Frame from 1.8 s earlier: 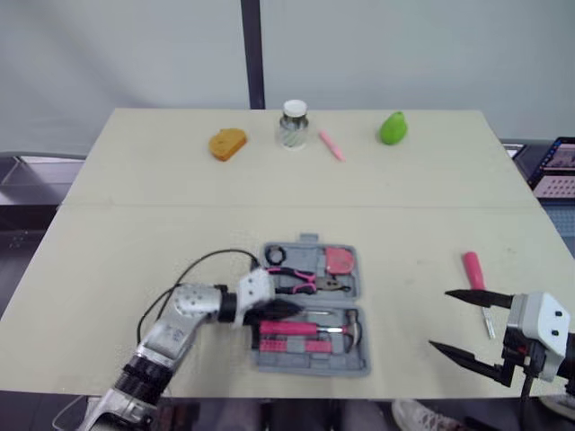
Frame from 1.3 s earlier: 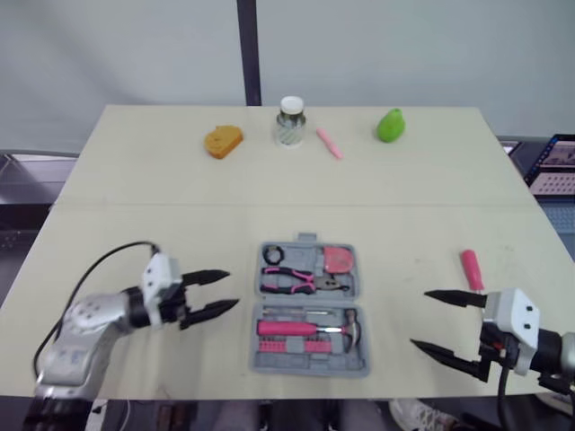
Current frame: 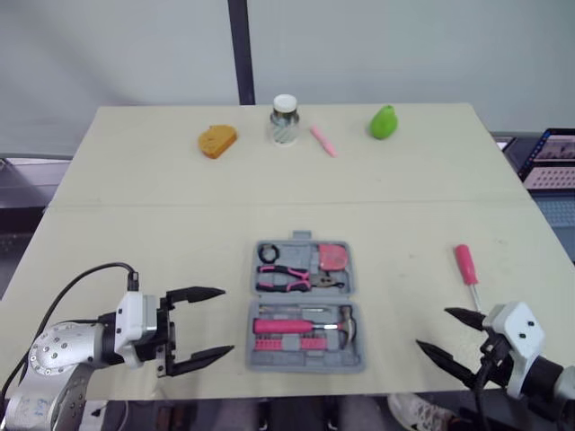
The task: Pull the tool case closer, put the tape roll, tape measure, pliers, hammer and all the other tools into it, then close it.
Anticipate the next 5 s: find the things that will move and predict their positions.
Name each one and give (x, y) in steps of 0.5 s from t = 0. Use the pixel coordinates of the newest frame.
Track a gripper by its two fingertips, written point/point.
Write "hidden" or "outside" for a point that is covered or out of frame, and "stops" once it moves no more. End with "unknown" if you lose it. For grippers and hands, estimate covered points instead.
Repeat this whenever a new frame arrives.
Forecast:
pink-handled screwdriver: (472, 280) (472, 280) (472, 280) (472, 280) (472, 280) (472, 280) (471, 280) (470, 278) (469, 276) (444, 281) (401, 289)
left gripper: (226, 292)/(235, 347) (233, 284)/(244, 336) (233, 283)/(245, 334) (230, 286)/(243, 336) (227, 287)/(242, 336) (226, 285)/(240, 335) (226, 285)/(240, 334) (226, 287)/(239, 336) (225, 287)/(239, 336) (218, 291)/(231, 341) (207, 298)/(217, 349)
right gripper: (444, 309)/(415, 339) (471, 290)/(476, 309) (467, 278)/(472, 285) (458, 276)/(470, 285) (452, 277)/(473, 288) (450, 278)/(478, 287) (450, 277)/(479, 283) (458, 277)/(475, 278) (460, 276)/(472, 275) (437, 282)/(448, 278) (401, 293)/(407, 284)

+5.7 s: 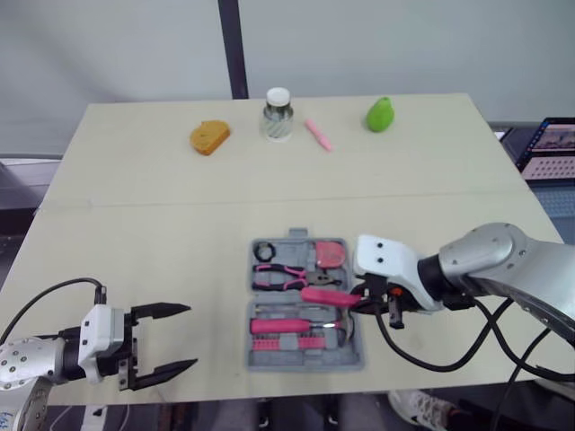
pink-handled screwdriver: (342, 300) (314, 316) (294, 333) (290, 350) (290, 358) stops
left gripper: (191, 308)/(199, 360) (192, 316)/(197, 370) (193, 321)/(196, 376) (191, 325)/(194, 381) (189, 330)/(191, 386) (188, 332)/(190, 389) (191, 327)/(194, 382) (198, 318)/(202, 371) (196, 322)/(202, 375) (193, 321)/(199, 374) (191, 322)/(198, 376)
right gripper: (350, 308)/(351, 294) (320, 322)/(320, 310) (299, 339)/(299, 328) (292, 355)/(293, 346) (287, 362)/(288, 352) (287, 362)/(288, 346) (287, 355)/(287, 336) (282, 339)/(282, 336) (280, 354)/(280, 351) (278, 354)/(278, 352) (276, 356)/(276, 353)

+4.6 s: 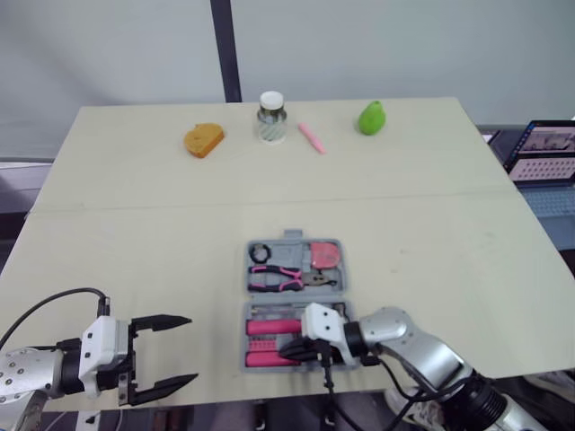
left gripper: (192, 321)/(199, 374) (190, 322)/(198, 376) (189, 324)/(196, 379) (188, 325)/(193, 380) (185, 323)/(189, 378) (185, 323)/(189, 377) (188, 323)/(192, 377) (191, 323)/(196, 377) (193, 325)/(198, 380) (194, 328)/(198, 384) (196, 331)/(198, 388)

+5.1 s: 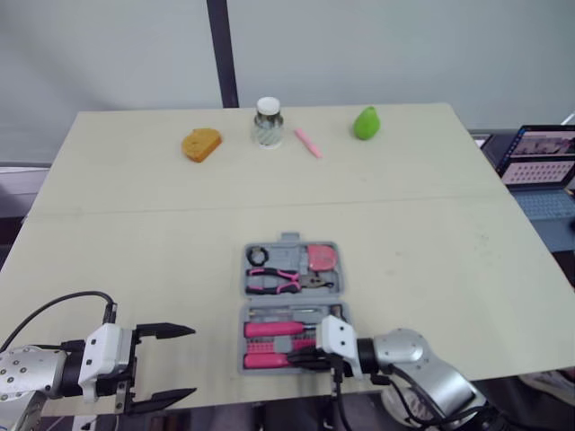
pink-handled screwdriver: (292, 360) (292, 360) (295, 359) (295, 359) (297, 358) (297, 358) (297, 358) (299, 358) (299, 358) (303, 368) (300, 377)
grey tool case: (297, 308) (297, 308) (302, 307) (302, 307) (305, 306) (305, 306) (305, 306) (308, 306) (308, 306) (311, 315) (309, 321)
left gripper: (196, 331)/(198, 389) (200, 322)/(203, 378) (203, 295)/(214, 338) (176, 317)/(193, 356) (201, 304)/(209, 322) (225, 300)/(229, 311) (249, 297)/(249, 300) (257, 296)/(257, 299) (263, 295)/(262, 297) (265, 304)/(264, 305) (264, 310)/(263, 312)
right gripper: (287, 359)/(287, 356) (291, 356)/(291, 354) (353, 330)/(355, 313) (381, 384)/(394, 342) (395, 341)/(401, 324) (382, 321)/(385, 311) (369, 300)/(369, 297) (356, 297)/(356, 295) (354, 302)/(354, 299) (353, 307)/(353, 305) (353, 314)/(353, 312)

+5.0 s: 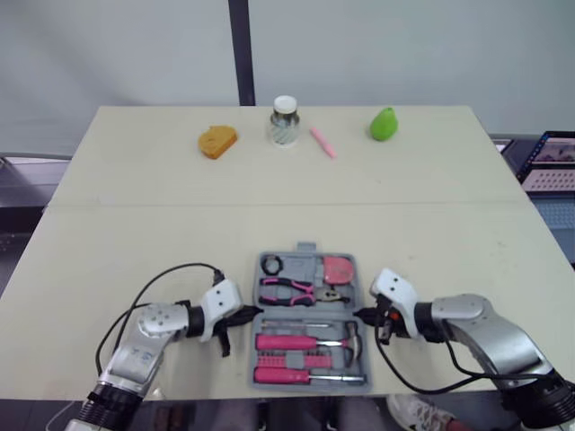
grey tool case: (309, 321) (307, 325) (307, 325) (306, 325) (305, 325) (305, 325) (305, 325) (305, 325) (305, 324) (305, 325) (305, 341)
left gripper: (264, 310)/(263, 312) (262, 314)/(261, 316) (261, 315)/(261, 317) (254, 320)/(254, 323) (256, 329)/(256, 333) (272, 344)/(271, 347) (284, 356)/(283, 359) (284, 356)/(283, 359) (284, 356)/(283, 359) (277, 354)/(276, 357) (248, 354)/(248, 357)
right gripper: (353, 314)/(353, 312) (351, 316)/(351, 314) (350, 316)/(350, 314) (374, 292)/(374, 290) (381, 272)/(381, 270) (364, 260)/(364, 257) (347, 251)/(348, 248) (335, 256)/(338, 253) (326, 261)/(332, 258) (329, 272)/(340, 263) (340, 310)/(343, 282)

